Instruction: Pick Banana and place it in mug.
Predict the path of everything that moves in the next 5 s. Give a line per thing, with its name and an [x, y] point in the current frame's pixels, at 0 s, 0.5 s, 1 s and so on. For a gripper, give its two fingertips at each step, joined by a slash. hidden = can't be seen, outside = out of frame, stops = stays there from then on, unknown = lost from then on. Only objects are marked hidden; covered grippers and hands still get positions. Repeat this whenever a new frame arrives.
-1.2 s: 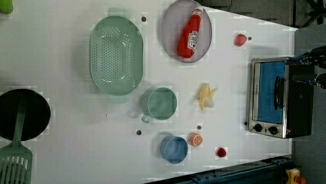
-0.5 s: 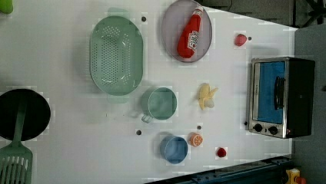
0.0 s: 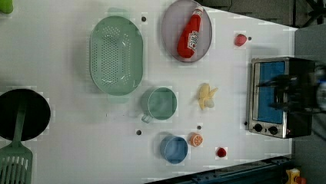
black robot gripper: [256, 85]/[268, 105] [222, 99]/[235, 114] [217, 96]/[227, 108] [211, 94]/[219, 103] [207, 92]/[212, 98] [234, 92]/[239, 99] [266, 93]/[270, 101] [278, 95]/[284, 104] [233, 107]/[240, 114] [184, 119]/[191, 125] [166, 110]/[172, 118]

